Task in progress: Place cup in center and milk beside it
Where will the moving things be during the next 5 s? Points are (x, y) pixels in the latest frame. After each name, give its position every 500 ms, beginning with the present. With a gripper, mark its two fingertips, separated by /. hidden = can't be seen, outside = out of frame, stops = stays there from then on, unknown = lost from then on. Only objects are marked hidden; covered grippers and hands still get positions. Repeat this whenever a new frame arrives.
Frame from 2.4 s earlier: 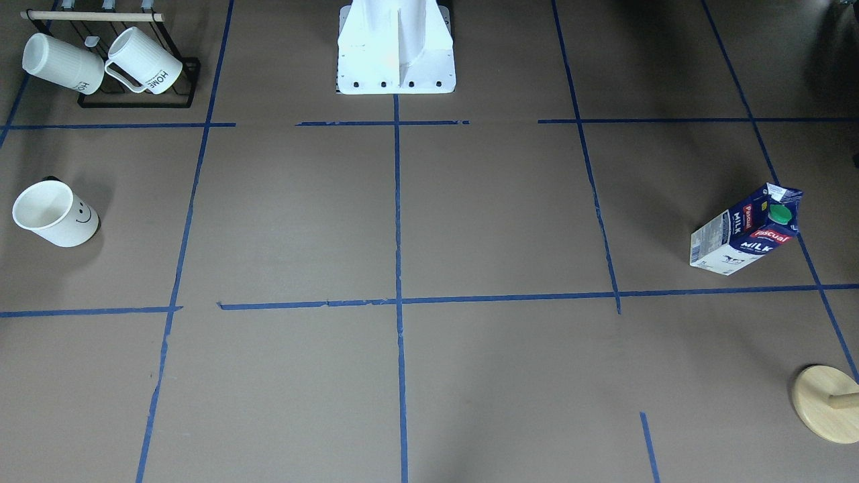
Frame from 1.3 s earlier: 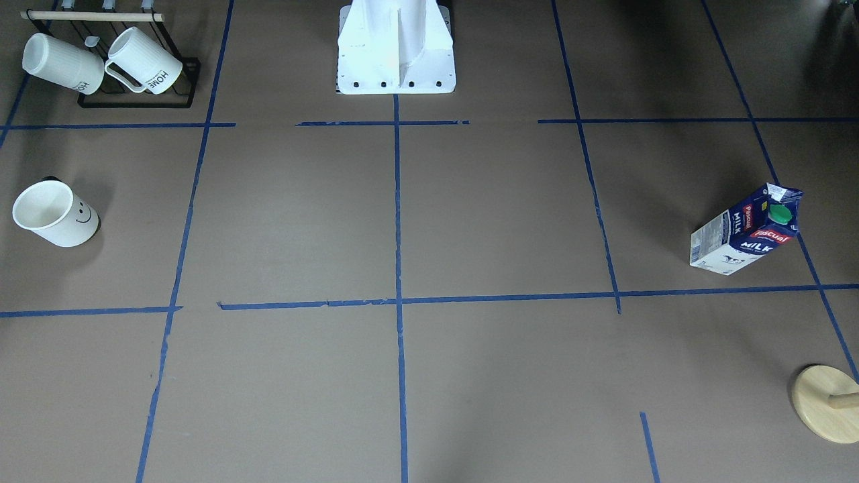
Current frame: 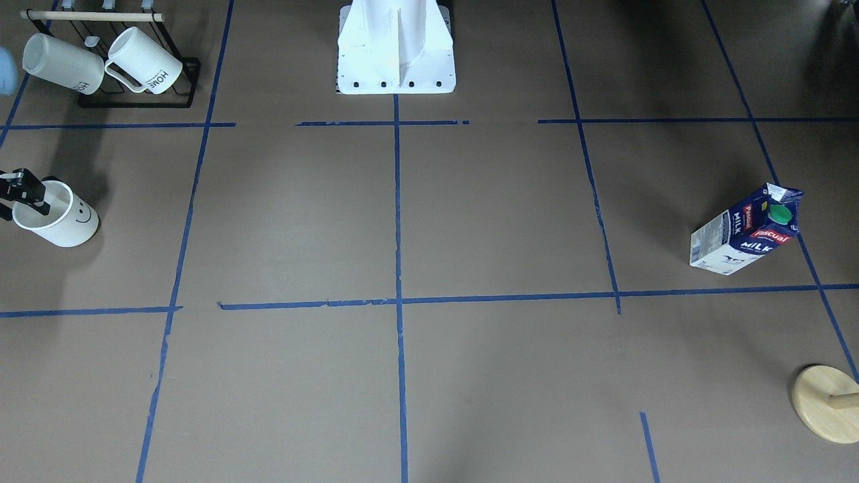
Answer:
white cup with black handle: (56, 213) (166, 212) (276, 211) (342, 218) (360, 232) (378, 246) stops
blue and white milk carton: (745, 231) (745, 231) (745, 231) (745, 231) (745, 231) (745, 231) (745, 231) (745, 231) (737, 232) (719, 235) (576, 230)
robot's left gripper: outside/(857, 153) outside/(857, 153) outside/(857, 153) outside/(858, 156) outside/(858, 157) outside/(845, 164) (840, 210)/(785, 193) (806, 218)/(754, 204) (784, 219)/(734, 207) (756, 221)/(733, 215) (613, 211)/(590, 209)
robot's right gripper: (51, 209)/(6, 216) (63, 215)/(58, 216) (230, 210)/(227, 210) (346, 227)/(342, 227) (358, 244)/(354, 244) (356, 242)/(315, 238) (252, 234)/(203, 234) (238, 234)/(189, 235) (237, 234)/(188, 235) (236, 234)/(187, 235) (214, 237)/(165, 236)

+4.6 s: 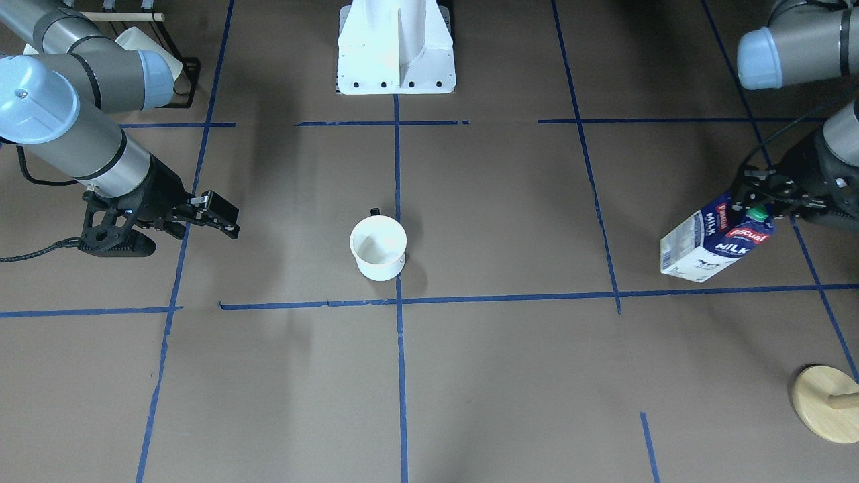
blue and white milk carton: (715, 236) (535, 228) (480, 228) (441, 229) (436, 230) stops
robot's left gripper: (746, 221)/(723, 216) (565, 207)/(542, 206) (457, 204)/(434, 206) (454, 214)/(432, 216) (461, 213)/(417, 217) (507, 193)/(453, 193) (645, 184)/(590, 176) outside/(800, 179) outside outside outside
robot's right gripper: (236, 234)/(187, 235) (199, 238)/(150, 237) (172, 240)/(122, 239) (170, 240)/(120, 239) (169, 240)/(119, 239) (117, 247)/(65, 246) outside outside outside outside outside

